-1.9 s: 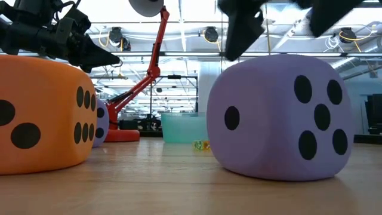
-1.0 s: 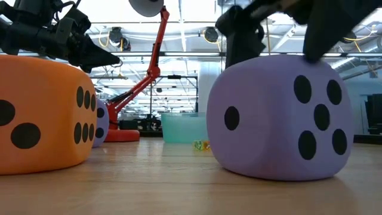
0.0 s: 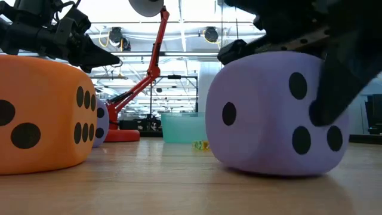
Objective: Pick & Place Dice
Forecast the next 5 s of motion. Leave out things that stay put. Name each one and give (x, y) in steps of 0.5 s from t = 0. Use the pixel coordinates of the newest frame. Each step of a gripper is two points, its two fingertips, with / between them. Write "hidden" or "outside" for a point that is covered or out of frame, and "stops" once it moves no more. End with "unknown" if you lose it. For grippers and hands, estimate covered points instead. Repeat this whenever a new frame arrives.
purple foam die: (278, 113) (247, 109) (217, 105) (191, 104) (187, 117) (185, 125) stops
robot's left gripper: (120, 60)/(119, 59) (120, 60)/(119, 59) (120, 60)/(119, 59) (120, 60)/(119, 59) (130, 61)/(130, 61) (131, 58)/(131, 58) (127, 56)/(127, 55) (127, 59)/(127, 59) (124, 52)/(124, 51) (117, 54)/(117, 54) (117, 54)/(117, 54)
robot's right gripper: (301, 108)/(231, 114) (203, 15)/(199, 31) (189, 88)/(197, 89) (187, 96)/(194, 95) (189, 101)/(194, 97) (198, 41)/(205, 46) (245, 22)/(245, 23) (253, 39)/(253, 39) (261, 48)/(261, 48) stops

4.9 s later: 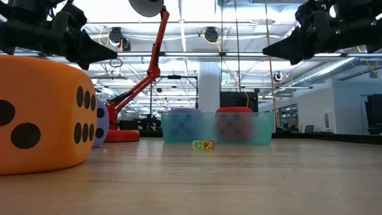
purple foam die: (84, 122) (84, 122) (84, 122) (84, 122) (84, 122) (84, 122) (84, 122) (84, 122) (84, 122) (96, 122) (110, 122)
robot's left gripper: (117, 54)/(117, 54) (117, 54)/(117, 54) (117, 54)/(117, 54) (117, 53)/(117, 53) (117, 53)/(117, 52) (117, 58)/(116, 57) (112, 64)/(112, 64) (89, 72)/(89, 72) (73, 99)/(73, 98) (65, 111)/(65, 111) (89, 114)/(89, 114)
robot's right gripper: (263, 50)/(263, 50) (263, 51)/(263, 51) (263, 51)/(263, 51) (264, 26)/(263, 28) (257, 16)/(257, 18) outside (226, 11)/(226, 13) (230, 11)/(229, 13) (227, 15)/(226, 17) stops

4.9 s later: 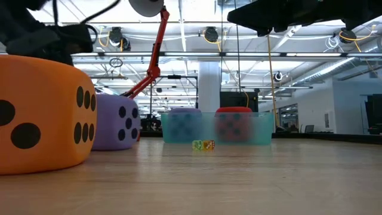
purple foam die: (108, 122) (120, 122) (131, 122) (143, 122) (143, 122) (143, 122) (143, 122) (143, 122) (143, 121) (140, 116) (136, 122)
robot's left gripper: (86, 110)/(86, 110) (112, 118)/(112, 118) (117, 111)/(117, 111) (106, 57)/(106, 57) (98, 45)/(97, 45) (96, 48)/(95, 48) stops
robot's right gripper: (227, 14)/(226, 16) (227, 15)/(226, 16) (226, 23)/(226, 24) (222, 37)/(222, 43) (178, 24)/(181, 37) (151, 44)/(159, 59) (141, 66)/(151, 81) (142, 77)/(153, 90) (141, 82)/(153, 96) (141, 97)/(153, 106) (146, 102)/(147, 96)

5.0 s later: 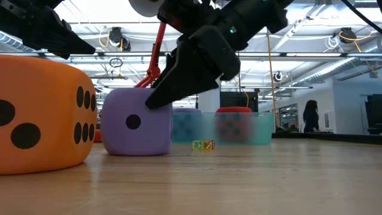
orange foam die: (30, 115) (30, 115) (30, 115) (30, 115) (25, 114) (22, 114) stops
robot's left gripper: (94, 49)/(93, 48) (94, 49)/(93, 48) (94, 49)/(93, 48) (93, 50)/(93, 49) (93, 50)/(92, 49) (93, 50)/(92, 49) (86, 54)/(85, 53) (102, 84)/(101, 84) (113, 96)/(112, 95) (115, 97)/(114, 97) (116, 95)/(115, 95)
robot's right gripper: (146, 102)/(147, 96) (137, 53)/(142, 67) (147, 55)/(153, 74) (141, 80)/(149, 92) (139, 92)/(147, 105) (127, 94)/(139, 106) (135, 77)/(145, 92) (137, 80)/(146, 91) (133, 77)/(147, 87) (138, 91)/(152, 100) (143, 101)/(156, 108)

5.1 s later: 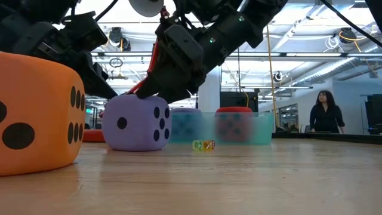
purple foam die: (136, 122) (138, 118) (135, 117) (139, 119) (143, 122) (143, 122) (144, 122) (150, 122) (152, 122) (153, 122) (159, 109)
robot's left gripper: (116, 95)/(115, 94) (115, 91)/(114, 90) (115, 91)/(114, 90) (117, 91)/(116, 90) (117, 91)/(116, 91) (121, 100)/(120, 99) (125, 99)/(124, 99) (132, 100)/(132, 100) (137, 96)/(137, 96) (141, 91)/(141, 91) (124, 57)/(123, 57)
robot's right gripper: (142, 100)/(154, 107) (156, 99)/(150, 111) (145, 98)/(145, 103) (148, 69)/(146, 84) (151, 66)/(144, 72) (159, 87)/(151, 85) (159, 91)/(150, 86) (159, 91)/(150, 86) (159, 96)/(148, 97) (159, 114)/(148, 115) (162, 117)/(154, 119)

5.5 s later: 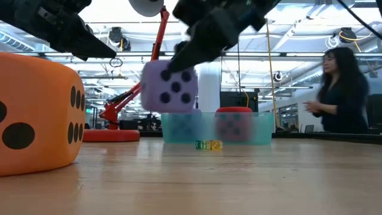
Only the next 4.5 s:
purple foam die: (169, 86) (204, 38) (213, 78) (209, 82) (205, 87) (203, 90) (205, 93) (204, 97) stops
robot's left gripper: (115, 53)/(115, 53) (115, 53)/(115, 53) (115, 54)/(114, 53) (115, 56)/(114, 55) (115, 56)/(114, 55) (118, 53)/(118, 52) (141, 67)/(141, 67) (140, 67)/(140, 66) (129, 55)/(129, 55) (124, 42)/(123, 41)
robot's right gripper: (167, 64)/(161, 71) (201, 24)/(203, 27) (207, 69)/(212, 67) (197, 85)/(203, 84) (193, 80)/(198, 79) (190, 77)/(193, 76) (189, 76)/(192, 73) (190, 77)/(193, 72) (199, 31)/(204, 41) (207, 68)/(207, 68)

